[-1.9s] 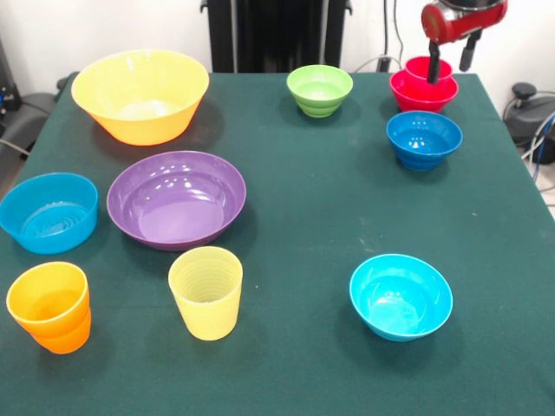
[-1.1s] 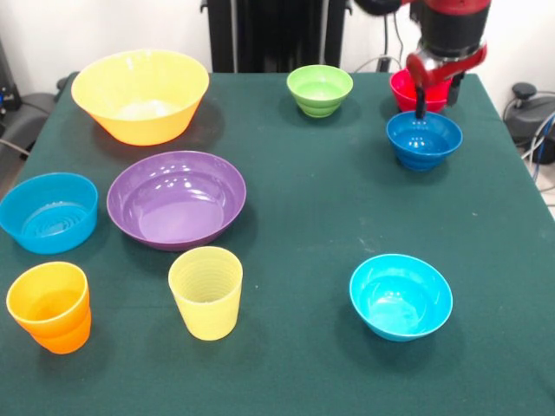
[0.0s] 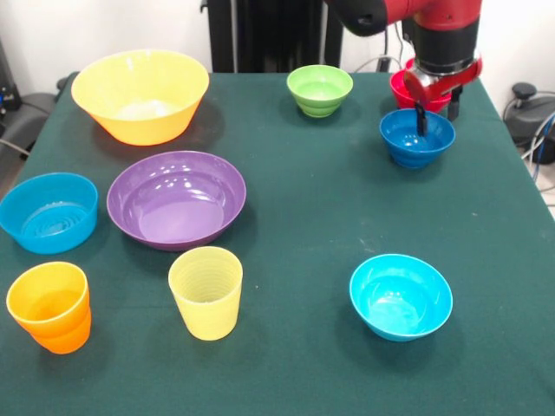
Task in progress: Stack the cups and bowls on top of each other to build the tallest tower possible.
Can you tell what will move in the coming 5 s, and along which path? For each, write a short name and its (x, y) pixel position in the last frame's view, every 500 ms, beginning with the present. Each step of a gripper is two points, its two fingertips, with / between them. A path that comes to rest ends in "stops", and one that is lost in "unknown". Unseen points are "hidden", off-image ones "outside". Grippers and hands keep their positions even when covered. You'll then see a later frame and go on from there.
gripper: (453, 120)/(431, 131) (472, 64)/(446, 75) (510, 3)/(482, 13) (482, 54)/(454, 64) (422, 90)/(392, 100) (389, 83)/(355, 91) (447, 64)/(411, 74) (439, 90)/(402, 100) (383, 134)/(346, 143) (366, 165)/(330, 173) (341, 186)/(305, 195)

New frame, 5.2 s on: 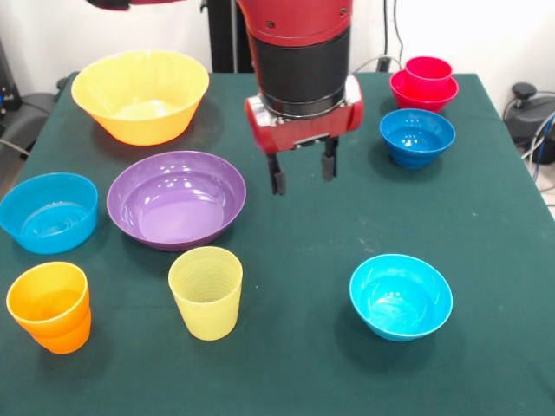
gripper: (329, 181)/(292, 191) (283, 180)/(245, 192) (245, 190)/(205, 202) (194, 183)/(153, 194) (172, 167)/(132, 176) (204, 156)/(167, 165) (247, 158)/(213, 169) (262, 168)/(231, 181) (271, 176)/(241, 189) (289, 193)/(261, 207) (309, 196)/(283, 210)

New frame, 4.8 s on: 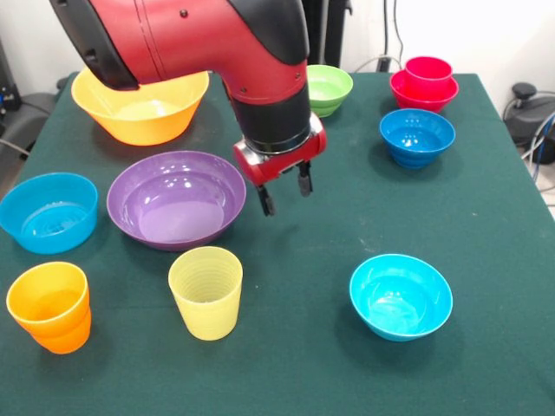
gripper: (305, 195)/(278, 210) (309, 195)/(283, 210) (289, 183)/(260, 196) (270, 172)/(239, 184) (275, 188)/(244, 201) (267, 199)/(237, 212) (262, 211)/(231, 223) (264, 222)/(233, 234) (264, 223)/(234, 235) (252, 214)/(221, 225) (234, 194)/(202, 204)

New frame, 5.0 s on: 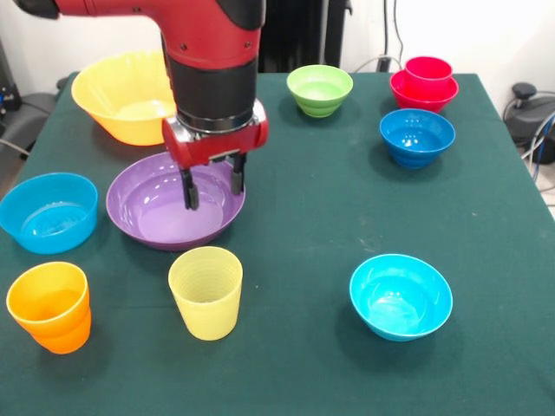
purple bowl: (175, 200) (175, 200) (175, 200) (175, 200) (175, 200) (181, 196) (211, 174) (218, 163) (217, 164) stops
gripper: (234, 194)/(202, 204) (222, 183)/(190, 192) (224, 172)/(194, 181) (231, 161)/(203, 171) (246, 153)/(219, 164) (263, 166)/(238, 178) (278, 185)/(254, 197) (263, 197)/(263, 197) stops

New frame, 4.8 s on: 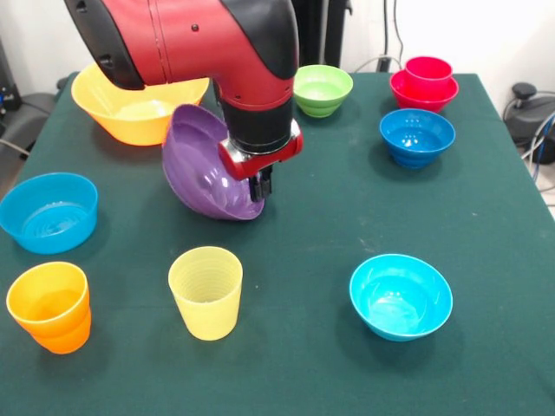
purple bowl: (213, 164) (215, 166) (217, 167) (212, 170) (211, 175) (212, 176) (212, 176) (209, 173) (198, 169) stops
gripper: (264, 197)/(264, 197) (270, 196)/(270, 196) (277, 196)/(277, 196) (280, 194)/(280, 194) (287, 183)/(261, 195) (293, 180)/(267, 192) (301, 185)/(275, 197) (297, 195)/(272, 207) (277, 186)/(251, 197) (269, 155)/(241, 165) (276, 159)/(249, 170)

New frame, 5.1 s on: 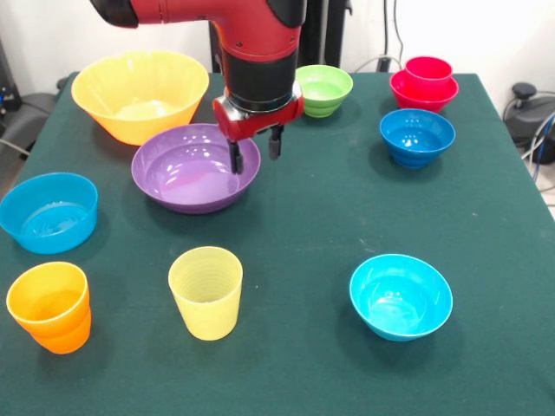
purple bowl: (196, 168) (196, 168) (196, 168) (196, 168) (196, 168) (196, 168) (197, 165) (223, 143) (200, 184) stops
gripper: (273, 159)/(247, 170) (266, 157)/(239, 167) (239, 142)/(211, 148) (231, 144)/(202, 145) (245, 135)/(217, 135) (265, 120)/(238, 121) (273, 127)/(246, 129) (285, 146)/(260, 148) (286, 148)/(260, 150) (279, 144)/(252, 146) (275, 140)/(247, 141)

